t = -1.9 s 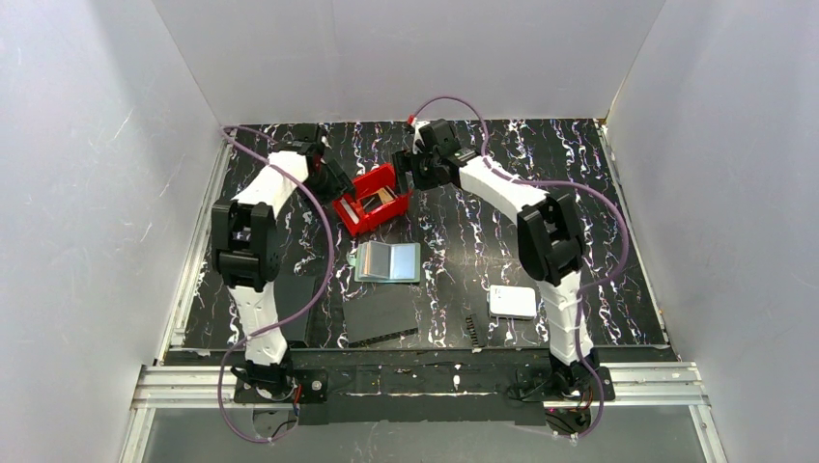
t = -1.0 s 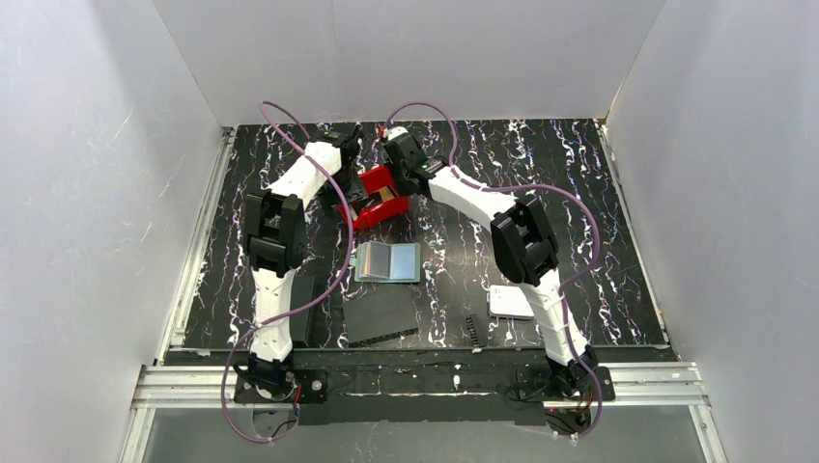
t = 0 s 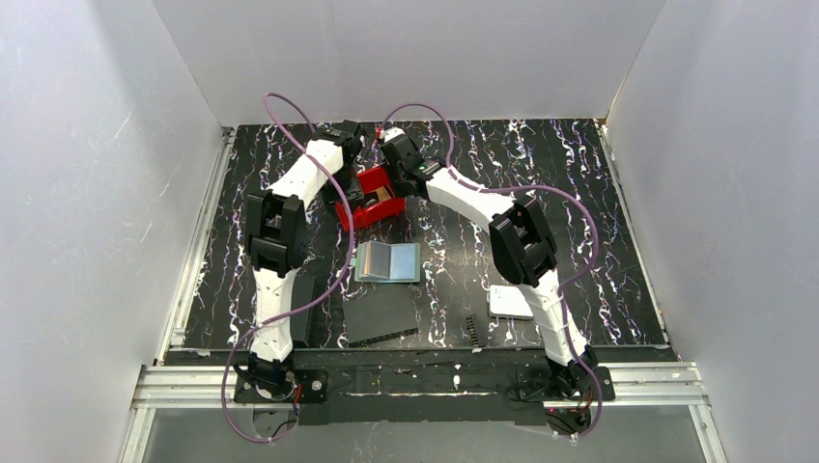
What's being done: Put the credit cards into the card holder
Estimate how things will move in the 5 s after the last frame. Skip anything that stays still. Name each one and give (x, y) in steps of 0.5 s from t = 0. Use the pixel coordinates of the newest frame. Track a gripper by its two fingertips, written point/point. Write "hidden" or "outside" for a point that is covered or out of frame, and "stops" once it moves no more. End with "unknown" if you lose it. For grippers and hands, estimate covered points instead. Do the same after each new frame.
red plastic bin: (370, 198) (371, 198) (375, 199) (382, 199) (389, 200) stops
black credit card: (370, 201) (370, 200) (374, 200) (381, 201) (388, 202) (391, 203) (391, 204) (390, 205) (389, 205) (389, 203) hidden
robot's left gripper: (334, 214)/(348, 211) (335, 209)/(343, 207) (334, 208)/(343, 206) (343, 218)/(361, 208) (345, 215)/(363, 196) (331, 228)/(353, 211) (330, 231)/(352, 216) (333, 231)/(354, 216) (334, 231)/(355, 216) (334, 231)/(355, 216) (355, 234)/(366, 216)
robot's right gripper: (402, 188)/(404, 187) (402, 188)/(404, 187) (405, 187)/(407, 186) (409, 192)/(411, 191) (411, 183)/(433, 171) (377, 178)/(398, 165) (385, 200)/(407, 186) (382, 201)/(403, 190) (388, 195)/(392, 193) (389, 192)/(393, 191) (378, 202)/(395, 186)

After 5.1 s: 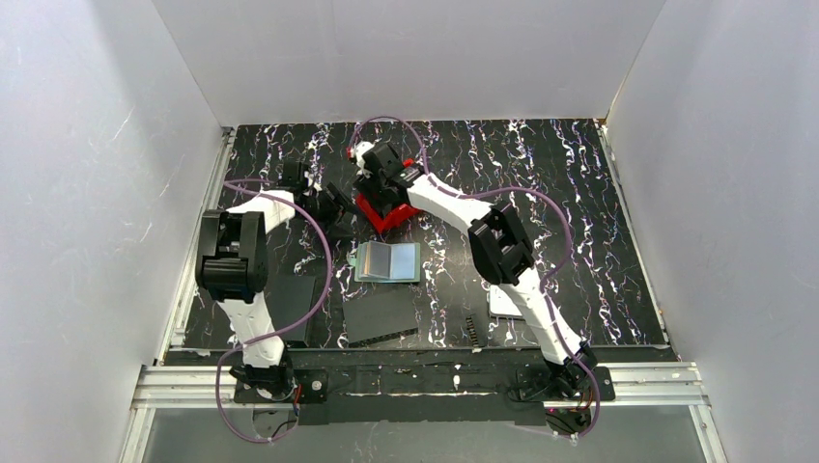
black credit card: hidden hidden (397, 200) (397, 199) (398, 199) (398, 197) (399, 195) (399, 189) (398, 175) (397, 167) (396, 164)
robot's left gripper: (353, 234)/(365, 215) (366, 226)/(371, 211) (370, 222)/(376, 212) (367, 220)/(375, 209) (367, 220)/(375, 210) (366, 221)/(374, 210) (366, 221)/(375, 210) (354, 219)/(369, 204) (367, 185)/(375, 169) (380, 178)/(385, 160) (389, 166)/(391, 155)
robot's right gripper: (379, 201)/(396, 186) (379, 205)/(398, 194) (382, 192)/(404, 185) (381, 198)/(401, 192) (381, 195)/(394, 196) (382, 190)/(387, 192) (387, 193)/(387, 193) (390, 177)/(390, 177) (404, 160)/(404, 160) stops

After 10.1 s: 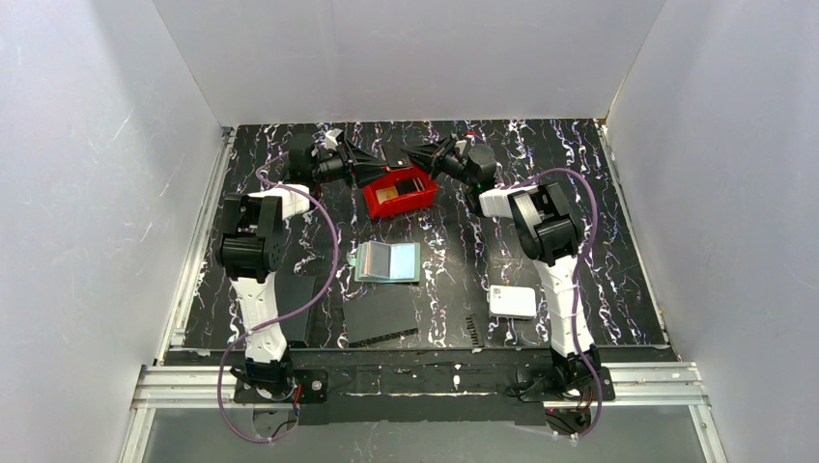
black credit card: (397, 157) (395, 161) (393, 165) (392, 168) (392, 170) (392, 170) (391, 170) (391, 173) (394, 173) (411, 168) (433, 160)
robot's left gripper: (389, 170)/(389, 163) (389, 171)/(390, 163) (389, 176)/(390, 170) (390, 172)/(390, 170) (390, 172)/(390, 170) (388, 172)/(388, 170) (387, 174)/(387, 173) (386, 178)/(386, 176) (383, 178)/(384, 176) (381, 186)/(382, 184) (383, 189)/(397, 174)
robot's right gripper: (402, 149)/(402, 149) (401, 153)/(401, 153) (395, 161)/(395, 161) (395, 161)/(395, 161) (391, 159)/(391, 166) (390, 164)/(393, 174) (392, 169)/(393, 173) (393, 173)/(394, 175) (402, 166)/(404, 169) (421, 162)/(421, 162) (428, 160)/(428, 160)

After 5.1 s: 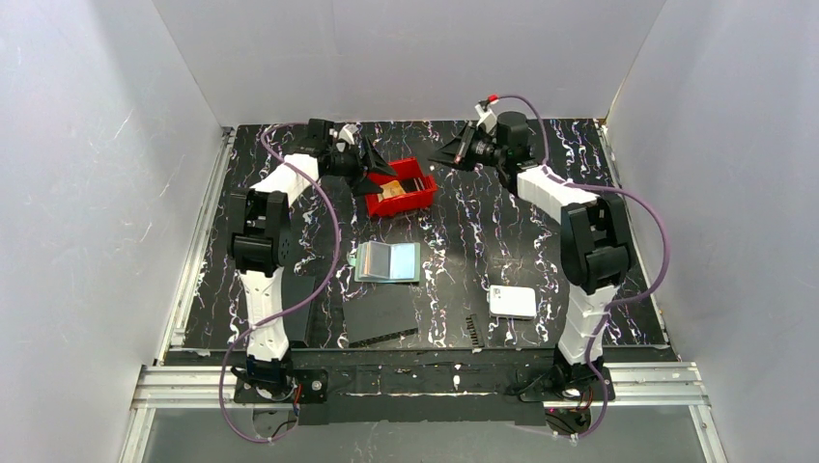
black credit card: (439, 159) (403, 232) (402, 254) (404, 262) (402, 262) (399, 258) (396, 258) (394, 258) stops
robot's left gripper: (383, 189)/(396, 174) (367, 223)/(381, 214) (374, 260)/(379, 258) (371, 266)/(374, 265) (371, 267)/(373, 266) (371, 267)/(374, 266) (371, 268)/(374, 267) (372, 269)/(375, 268) (357, 259)/(370, 252) (353, 265)/(361, 261) (362, 268)/(364, 267)
robot's right gripper: (429, 157)/(429, 157) (404, 232)/(404, 232) (405, 254)/(405, 254) (407, 261)/(407, 261) (404, 260)/(404, 260) (400, 256)/(400, 256) (395, 255)/(395, 255) (393, 256)/(393, 256) (390, 256)/(390, 256) (387, 257)/(387, 257) (385, 252)/(389, 254)

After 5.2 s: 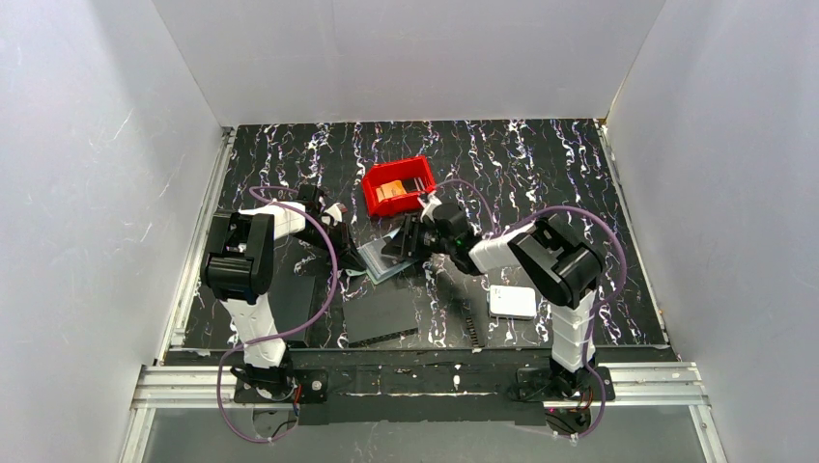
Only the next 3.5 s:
black credit card: (389, 257) (386, 257) (384, 257) (383, 257) (385, 257) (389, 256) (401, 251) (421, 247)
light blue-green card holder: (389, 255) (389, 253) (389, 253) (392, 253) (397, 252) (400, 251) (410, 247) (429, 246)
robot's left gripper: (365, 268)/(367, 267) (365, 269)/(367, 268) (366, 268)/(367, 267) (369, 269)/(370, 269) (370, 269)/(371, 269) (371, 269)/(372, 269) (395, 259)/(400, 256) (390, 263)/(404, 256)
robot's right gripper: (384, 251)/(395, 252) (378, 255)/(391, 249) (378, 265)/(388, 251) (386, 265)/(405, 251) (429, 239)/(446, 241) (422, 244)/(424, 246) (438, 233)/(438, 233) (451, 247)/(451, 247)

